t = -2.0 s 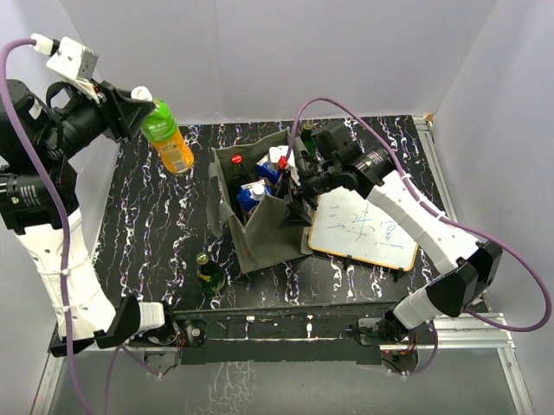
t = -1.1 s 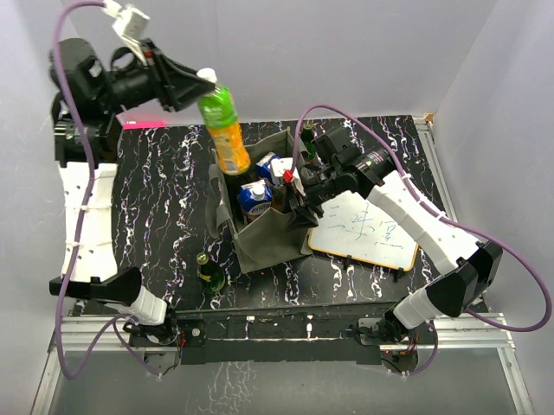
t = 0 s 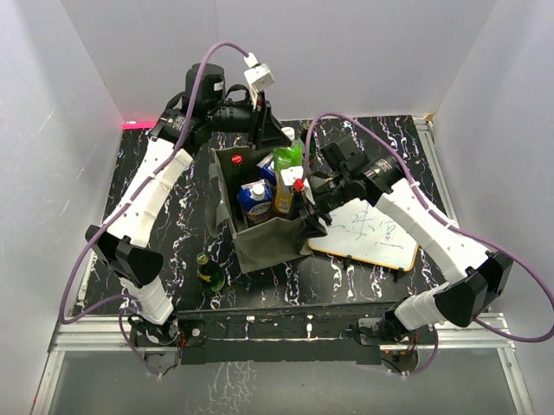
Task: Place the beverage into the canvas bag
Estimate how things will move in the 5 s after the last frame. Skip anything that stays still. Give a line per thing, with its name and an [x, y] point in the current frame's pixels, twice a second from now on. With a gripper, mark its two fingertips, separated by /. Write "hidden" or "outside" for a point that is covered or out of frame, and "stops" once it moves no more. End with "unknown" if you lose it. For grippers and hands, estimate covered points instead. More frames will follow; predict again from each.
orange drink bottle with green label: [287, 176] [285, 189] [283, 199] [282, 207] stops
robot's left gripper: [289, 135]/[291, 140] [289, 157]/[290, 163] [285, 176]/[286, 183] [285, 185]/[285, 192] [284, 189]/[284, 196] [284, 185]/[284, 197] [283, 182]/[284, 201] [285, 165]/[285, 192] [237, 125]/[248, 149] [193, 118]/[213, 140] [183, 132]/[205, 149]
robot's right gripper: [291, 239]/[286, 224] [294, 237]/[289, 221] [293, 237]/[288, 220] [293, 238]/[288, 220] [294, 238]/[289, 218] [295, 237]/[289, 217] [295, 237]/[290, 217] [295, 224]/[291, 202] [320, 161]/[329, 142] [331, 130]/[349, 121] [313, 135]/[330, 129]

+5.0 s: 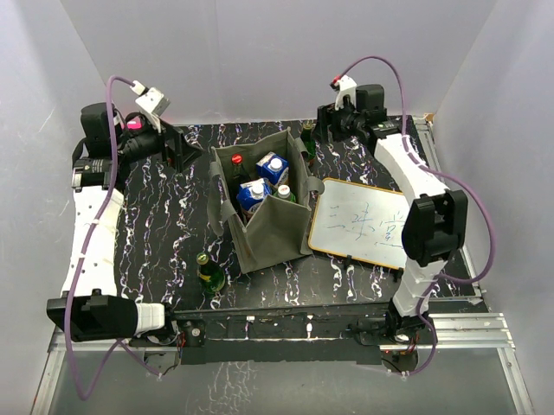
green glass bottle: [307, 145] [307, 145] [307, 145] [307, 143] [307, 145] [309, 149] [311, 152] [312, 154] [312, 154] [313, 153] [320, 142]
robot's right gripper: [312, 135]/[328, 128] [301, 133]/[316, 126] [303, 134]/[314, 129] [302, 130]/[310, 126] [305, 130]/[310, 127] [313, 142]/[317, 139] [320, 139]/[323, 138] [307, 146]/[323, 136] [306, 144]/[316, 137] [309, 144]/[315, 140] [316, 129]/[323, 124]

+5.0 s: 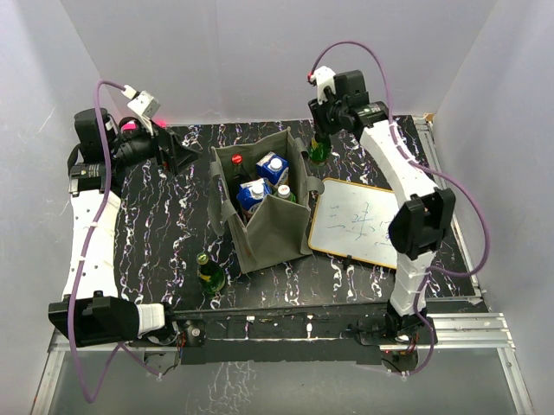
green glass bottle: [320, 142] [331, 118] [322, 120] [293, 135] [271, 161] [263, 182] [260, 197] [259, 208] [259, 216] hidden hidden
robot's left gripper: [181, 138]/[201, 153] [194, 134]/[212, 148] [228, 157]/[238, 177] [252, 198]/[258, 218] [261, 219]/[263, 226] [263, 227]/[263, 227] [262, 229]/[262, 229] [258, 225]/[258, 225] stops
robot's right gripper: [317, 127]/[324, 122] [336, 80]/[344, 73] [312, 84]/[318, 76] [284, 99]/[287, 92] [259, 130]/[260, 123] [248, 152]/[249, 146] [248, 176]/[247, 170] [252, 188]/[251, 181] [250, 204]/[249, 197] [250, 218]/[249, 210] [249, 226]/[248, 218]

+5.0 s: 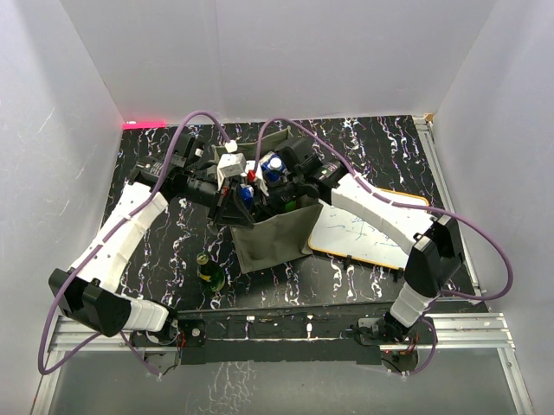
robot's left gripper: [255, 225]/[255, 225] [255, 226]/[255, 226] [254, 224]/[254, 224] [254, 224]/[254, 224] [253, 227]/[253, 227] [251, 231]/[251, 231] [249, 222]/[246, 233] [229, 203]/[227, 225] [196, 216]/[206, 241] [187, 243]/[199, 264] [204, 254]/[210, 270]
robot's right gripper: [249, 226]/[248, 219] [252, 236]/[251, 228] [248, 235]/[248, 228] [249, 238]/[248, 231] [249, 245]/[247, 229] [247, 243]/[244, 222] [247, 234]/[244, 213] [249, 215]/[247, 192] [266, 188]/[267, 161] [287, 176]/[292, 150] [290, 178]/[294, 153]

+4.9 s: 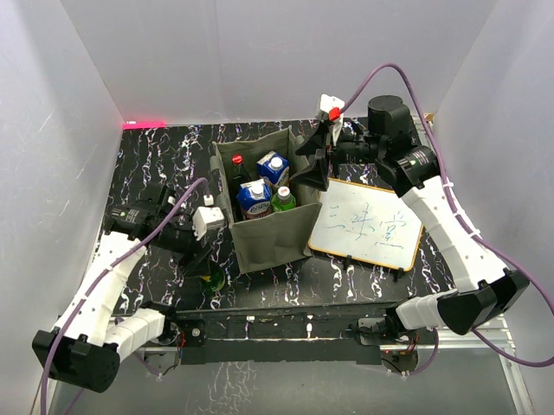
green glass bottle: [209, 273] [209, 273] [198, 260] [176, 217] [171, 175] [174, 148] [190, 129] [226, 128] [270, 156] [287, 174] [286, 191]
robot's left gripper: [203, 253]/[210, 271] [206, 256]/[208, 263] [195, 251]/[197, 257] [163, 205]/[169, 210] [149, 146]/[156, 150] [163, 104]/[169, 108] [167, 79]/[172, 82] [222, 87]/[226, 89] [275, 113]/[278, 117] [301, 149]/[302, 153] [303, 171]/[305, 174]
robot's right gripper: [290, 177]/[294, 152] [290, 180]/[295, 155] [290, 181]/[295, 157] [292, 188]/[295, 163] [294, 208]/[291, 186] [291, 216]/[289, 196] [291, 216]/[290, 198] [291, 215]/[290, 198] [290, 213]/[290, 209] stops

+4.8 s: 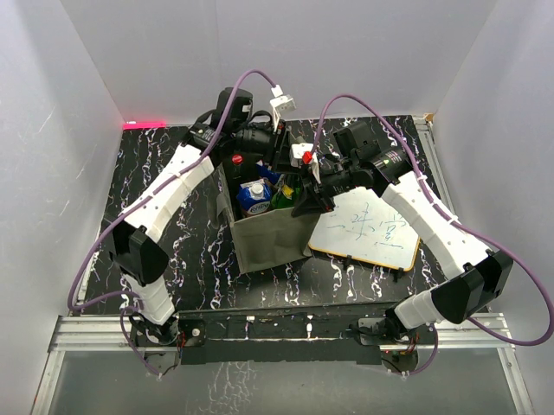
green glass bottle: [287, 188] [285, 198] [284, 207] [283, 214] hidden hidden hidden hidden hidden hidden hidden
robot's left gripper: [304, 168]/[306, 171] [302, 177]/[303, 181] [304, 188]/[304, 193] [300, 204]/[298, 210] [300, 218]/[297, 224] [299, 224]/[296, 230] [299, 233]/[296, 239] [297, 237]/[294, 243] [297, 236]/[290, 250] [298, 229]/[287, 250] [298, 219]/[285, 243]

